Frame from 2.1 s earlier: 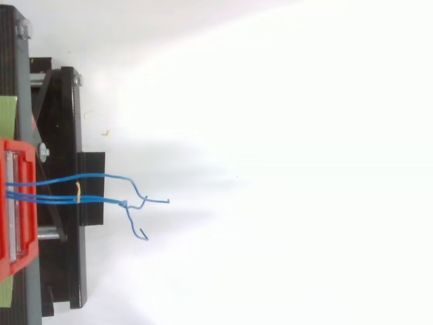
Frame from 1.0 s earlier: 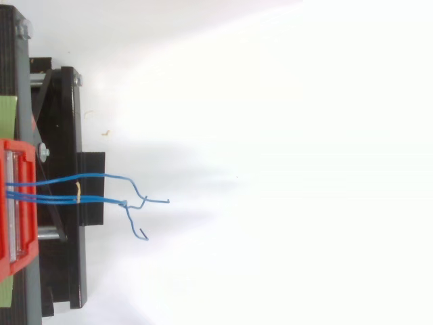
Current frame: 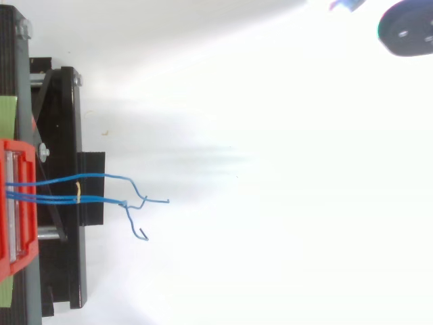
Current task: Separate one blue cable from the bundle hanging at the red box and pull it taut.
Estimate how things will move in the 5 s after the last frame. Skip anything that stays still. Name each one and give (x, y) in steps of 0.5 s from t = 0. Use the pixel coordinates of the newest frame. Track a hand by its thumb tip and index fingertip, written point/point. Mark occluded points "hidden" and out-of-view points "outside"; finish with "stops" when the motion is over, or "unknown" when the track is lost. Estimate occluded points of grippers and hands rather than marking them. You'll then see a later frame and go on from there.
blue cable: (92, 175) (92, 175) (92, 175) (92, 177) (91, 182) (92, 181) (93, 181) (95, 188) (99, 192) (103, 194) (106, 195)
blue cable: (82, 198) (82, 198) (82, 198) (82, 198) (82, 198) (82, 199) (83, 200) (85, 204) (89, 208) (92, 209) (96, 211)
blue cable: (91, 201) (91, 201) (91, 201) (91, 201) (91, 201) (91, 202) (91, 203) (93, 207) (96, 211) (99, 213) (102, 215)
robot hand: (378, 24)/(318, 0) (257, 89)/(215, 60) (155, 148)/(127, 115) (134, 184)/(105, 148) (122, 218)/(90, 177) (110, 226)/(80, 188) (106, 228)/(78, 194) (110, 236)/(81, 208) (108, 238)/(84, 218) (103, 232)/(88, 219) (98, 226)/(91, 220)

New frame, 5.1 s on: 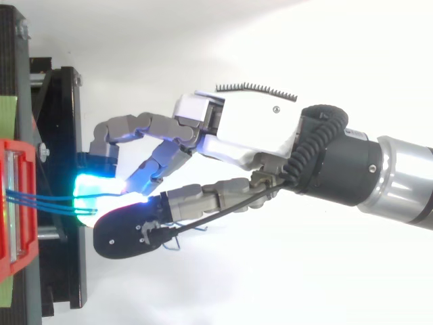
blue cable: (107, 195) (107, 201) (114, 208) (119, 223) (119, 230) (118, 230) (118, 231) (117, 233) (116, 233) (114, 232) (112, 235)
blue cable: (97, 211) (97, 215) (104, 223) (109, 239) (108, 248) (105, 252) (101, 258) (83, 260) (67, 254) (70, 249) (71, 247)
blue cable: (103, 215) (103, 220) (110, 227) (113, 243) (109, 258) (104, 272) (92, 277) (76, 268) (63, 257) (66, 250) (68, 248)
robot hand: (97, 225)/(92, 220) (92, 229)/(95, 226) (94, 234)/(95, 232) (96, 254)/(95, 246) (102, 273)/(98, 252) (110, 289)/(102, 253) (103, 273)/(105, 256) (113, 288)/(107, 258) (114, 296)/(108, 259) (106, 276)/(109, 260) (102, 264)/(109, 261)

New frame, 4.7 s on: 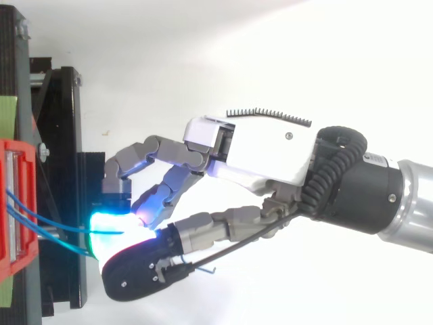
blue cable: (114, 232) (111, 237) (109, 241) (110, 236) (113, 225) (117, 218) (122, 212) (133, 200) (138, 202) (139, 206) (139, 206)
blue cable: (71, 247) (71, 247) (72, 247) (73, 244) (75, 240) (76, 236) (76, 231) stops
blue cable: (68, 248) (68, 248) (68, 248) (69, 245) (71, 241) (71, 236) (72, 232) stops
robot hand: (103, 267)/(110, 261) (101, 262)/(109, 261) (100, 256)/(108, 262) (104, 246)/(111, 254) (112, 234)/(118, 240) (128, 225)/(133, 231) (150, 218)/(153, 226) (189, 208)/(188, 218) (204, 216)/(201, 223) (206, 224)/(203, 227) (206, 224)/(203, 227)

